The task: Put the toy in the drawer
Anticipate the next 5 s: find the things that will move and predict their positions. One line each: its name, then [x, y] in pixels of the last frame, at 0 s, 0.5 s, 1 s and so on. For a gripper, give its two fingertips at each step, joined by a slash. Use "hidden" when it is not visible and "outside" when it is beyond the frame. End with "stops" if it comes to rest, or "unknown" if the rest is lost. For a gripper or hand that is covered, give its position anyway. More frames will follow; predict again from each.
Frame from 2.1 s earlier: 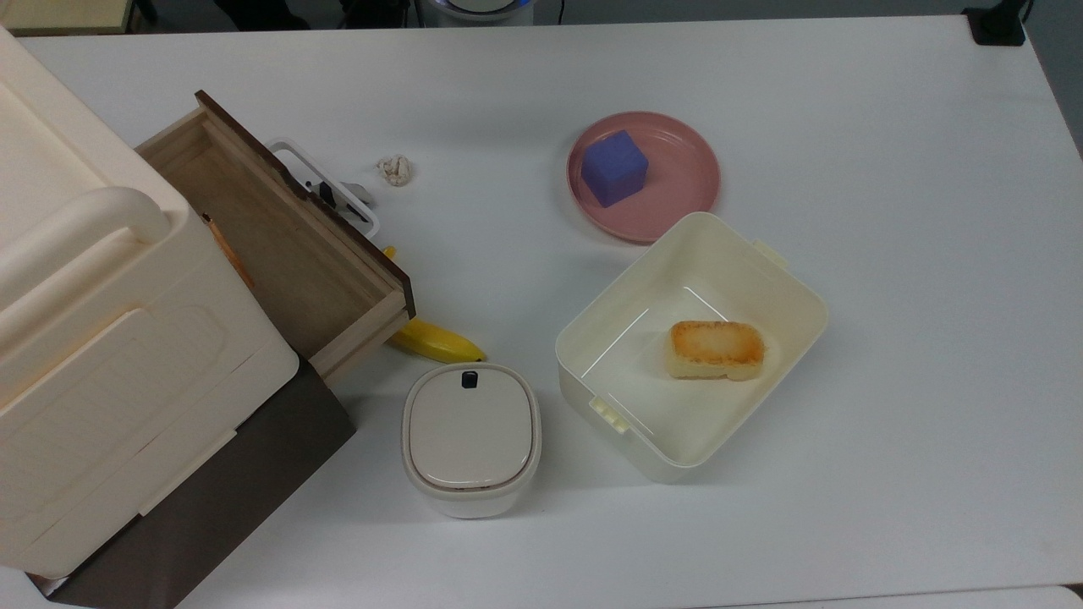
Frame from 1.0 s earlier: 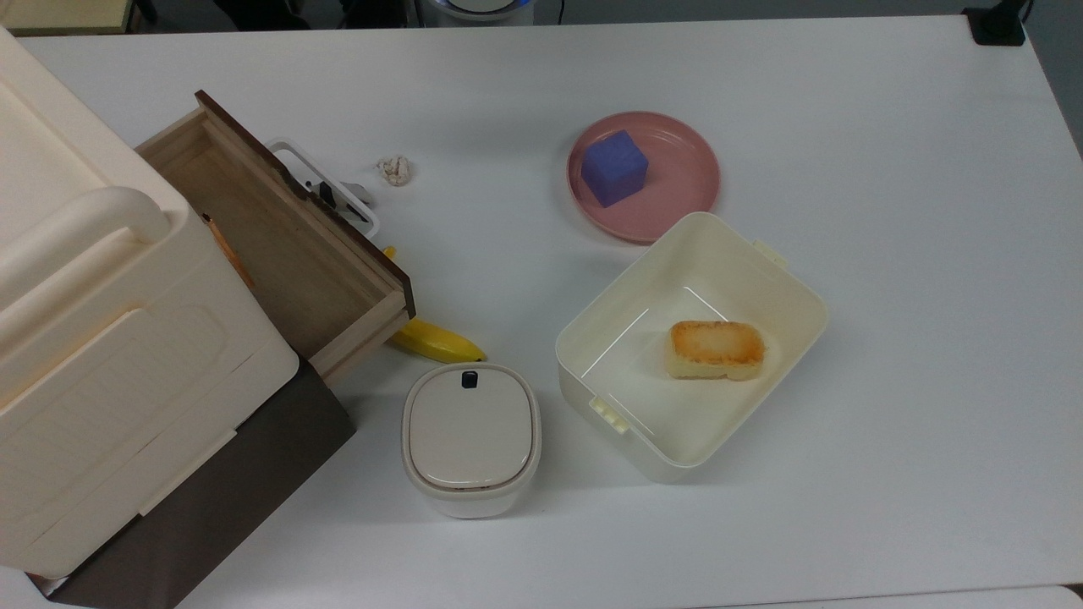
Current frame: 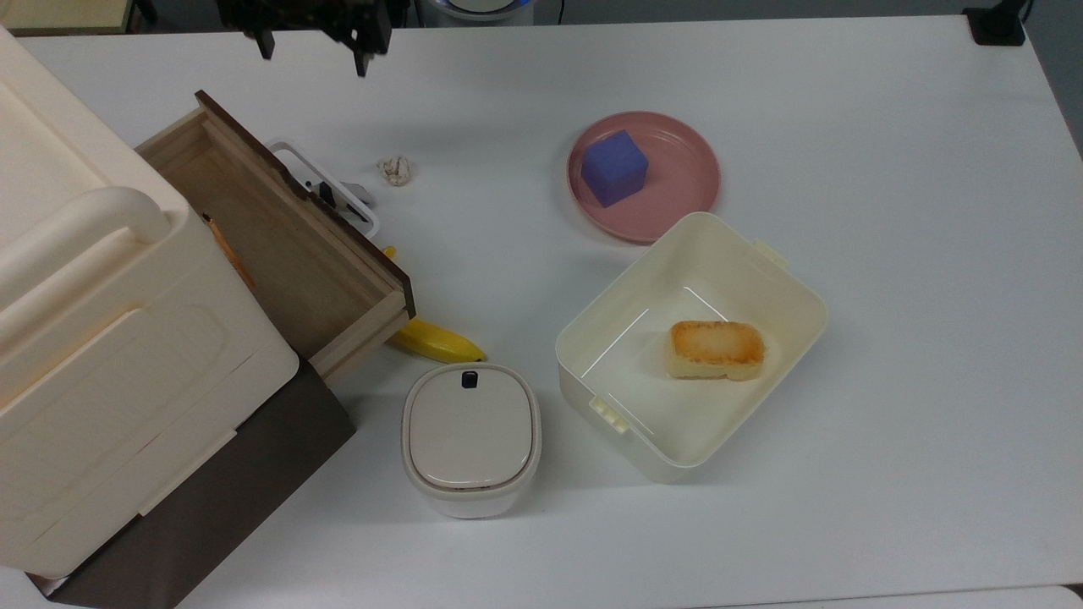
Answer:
toy panda: [338, 196] [338, 196] [338, 196] [338, 196] [338, 196] [338, 197] [334, 198] [321, 192] [295, 177] stops
black robot gripper: [267, 57]/[362, 74] [278, 103]/[367, 117] [311, 147]/[392, 159] [324, 171]/[399, 183] [322, 177]/[395, 190] [322, 180]/[395, 195] [318, 186]/[385, 198] [335, 191]/[373, 198] [375, 185]/[395, 190] [363, 167]/[397, 176] [292, 138]/[357, 158]

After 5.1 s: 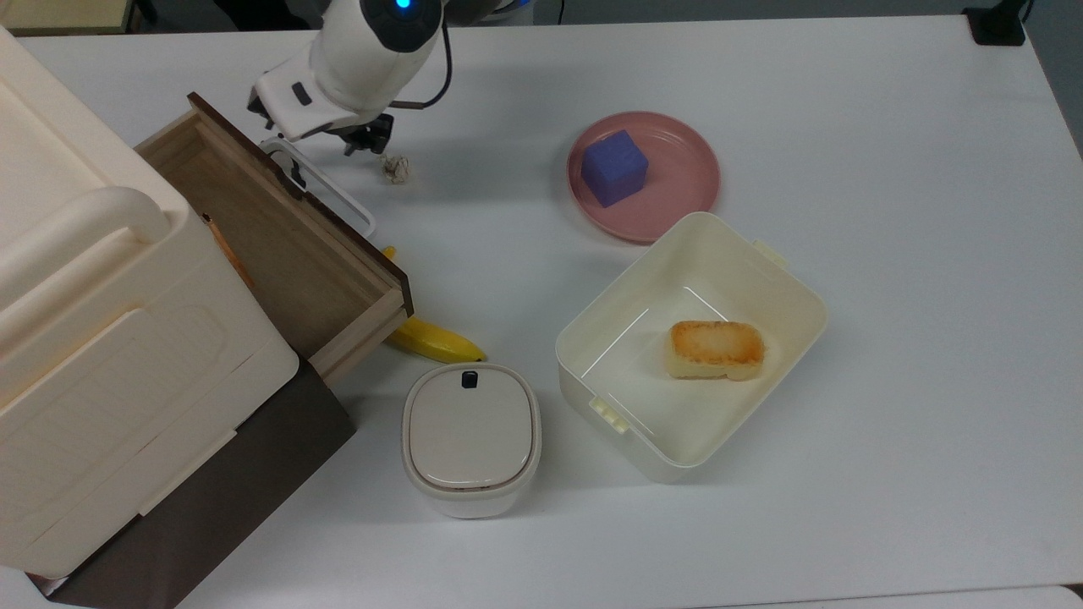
toy panda: [293, 176] [293, 176] [293, 176] [294, 178] [296, 179] [325, 173] [394, 155] [347, 125] [273, 135] [216, 165] [221, 210]
crumpled paper ball: [394, 171] [394, 171] [394, 171] [394, 171] [394, 171] [405, 170] [433, 167] stops
black robot gripper: [276, 132]/[349, 154] [253, 138]/[320, 158] [262, 155]/[326, 173] [274, 168]/[319, 181] [286, 177]/[311, 186] [314, 173]/[340, 181] [379, 158]/[408, 167] [334, 127]/[369, 138] [261, 130]/[299, 149] [206, 157]/[241, 179] [188, 176]/[230, 213]

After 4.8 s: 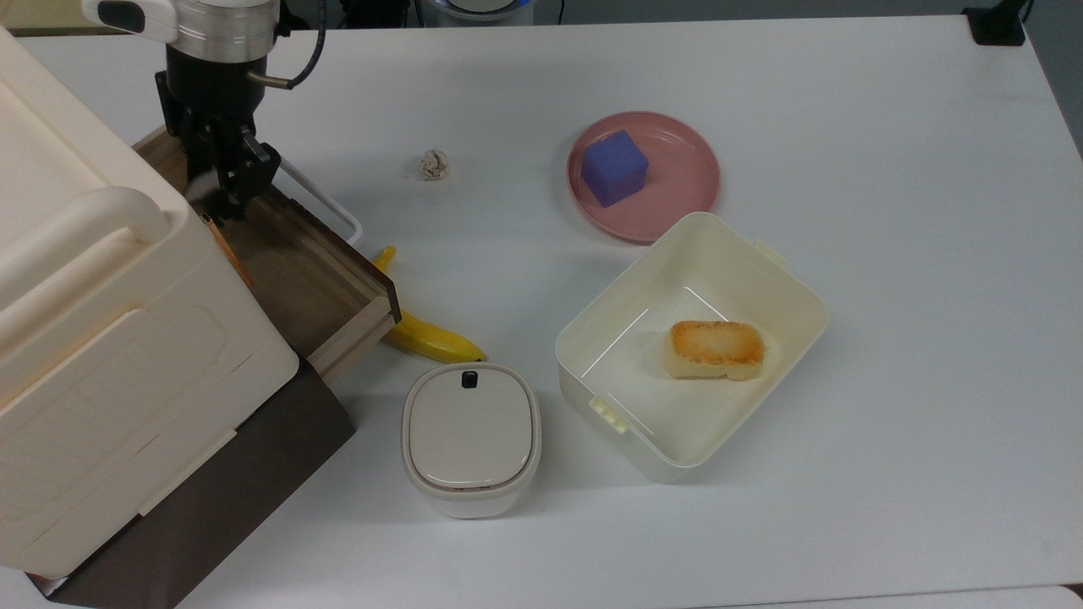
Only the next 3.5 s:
toy panda: [208, 195] [247, 239] stops
black robot gripper: [195, 186]/[228, 210] [175, 157]/[234, 218] [193, 137]/[255, 198] [259, 86]/[333, 147] outside outside [301, 17]/[401, 47] [301, 19]/[401, 49]

